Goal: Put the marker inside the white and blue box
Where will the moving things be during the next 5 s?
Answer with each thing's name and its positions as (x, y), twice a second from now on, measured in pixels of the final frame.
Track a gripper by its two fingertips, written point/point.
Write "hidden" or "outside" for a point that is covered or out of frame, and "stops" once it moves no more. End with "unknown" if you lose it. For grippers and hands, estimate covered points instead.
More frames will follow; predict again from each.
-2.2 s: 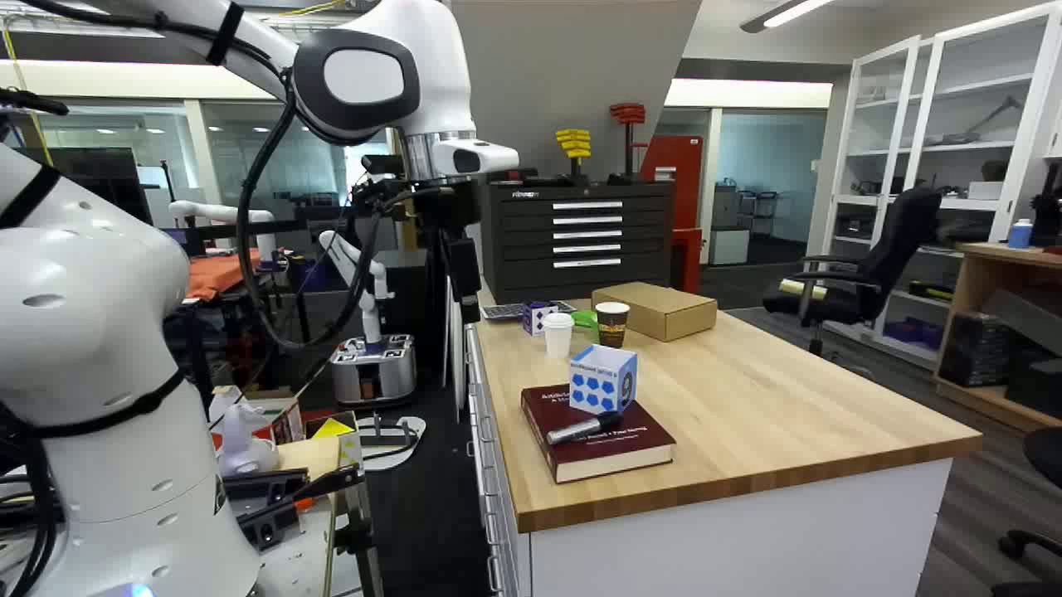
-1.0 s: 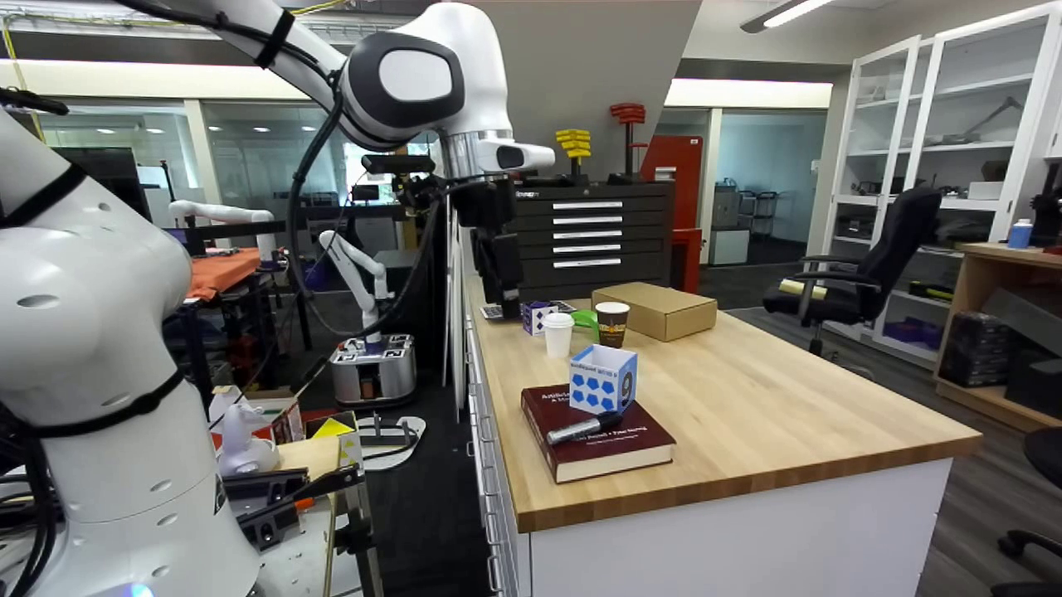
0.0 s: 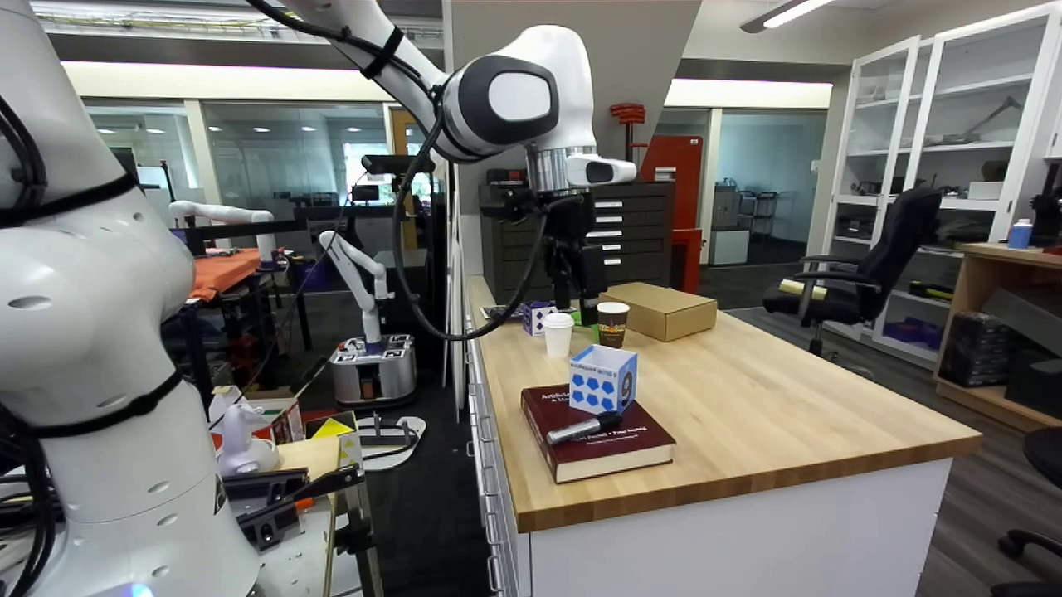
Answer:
gripper: (591, 323)/(565, 309) (592, 331)/(566, 317) (609, 363)/(578, 349) (617, 378)/(586, 364) (617, 396)/(587, 380) (608, 409)/(578, 391) (605, 416)/(575, 398) (611, 422)/(581, 403) (617, 418)/(586, 400) (622, 424)/(590, 405) (620, 427)/(590, 409)

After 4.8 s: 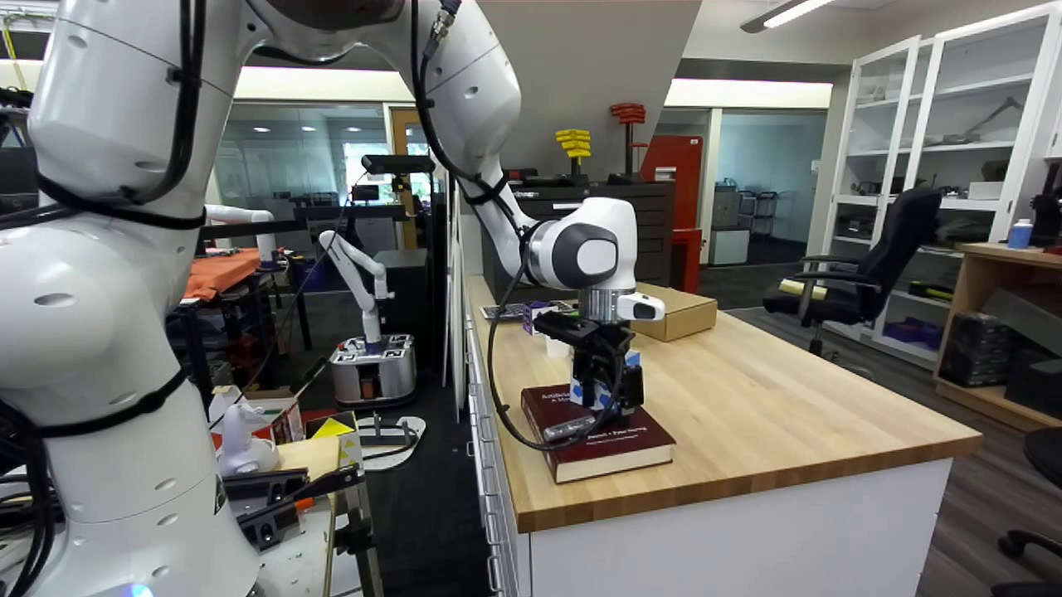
gray marker with black cap: (582, 426) (582, 426) (581, 426) (586, 415) (593, 400) (611, 365) (629, 328) (638, 299) stops
gripper: (622, 427)/(590, 407) (611, 427)/(590, 414) (603, 431)/(585, 418) (600, 427)/(590, 420) (612, 406)/(602, 400) (629, 379)/(619, 374) (649, 327)/(638, 325) (663, 290)/(653, 290) (663, 292)/(653, 291) (662, 297)/(653, 296) (650, 287)/(643, 286)

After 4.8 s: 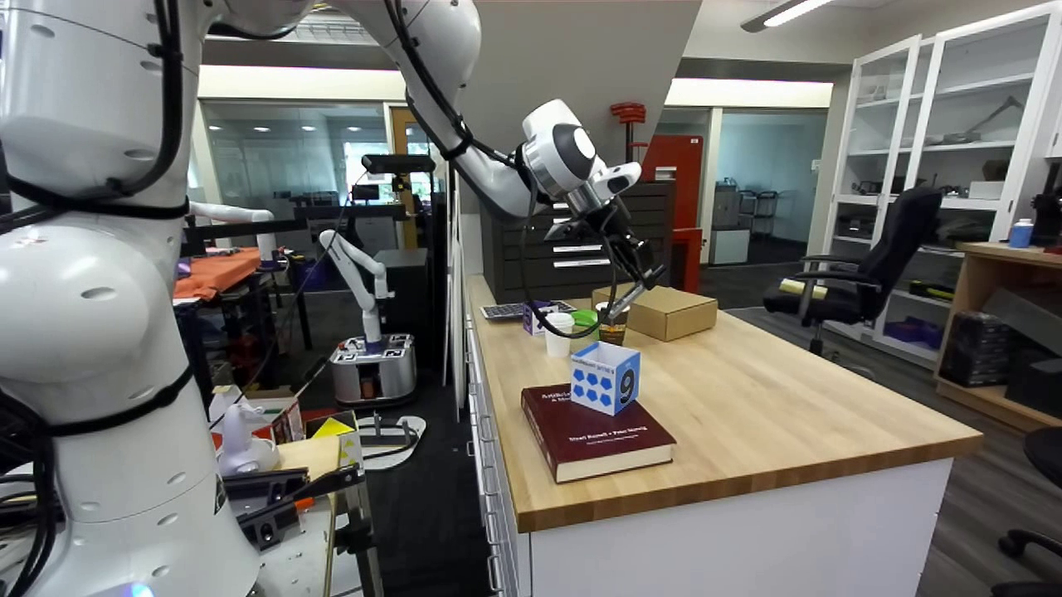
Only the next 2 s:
gray marker with black cap: (636, 294) (641, 310) (642, 337) (627, 351) (614, 363)
gripper: (652, 286)/(644, 285) (655, 304)/(648, 303) (657, 331)/(650, 329) (649, 339)/(641, 336) (644, 332)/(626, 325)

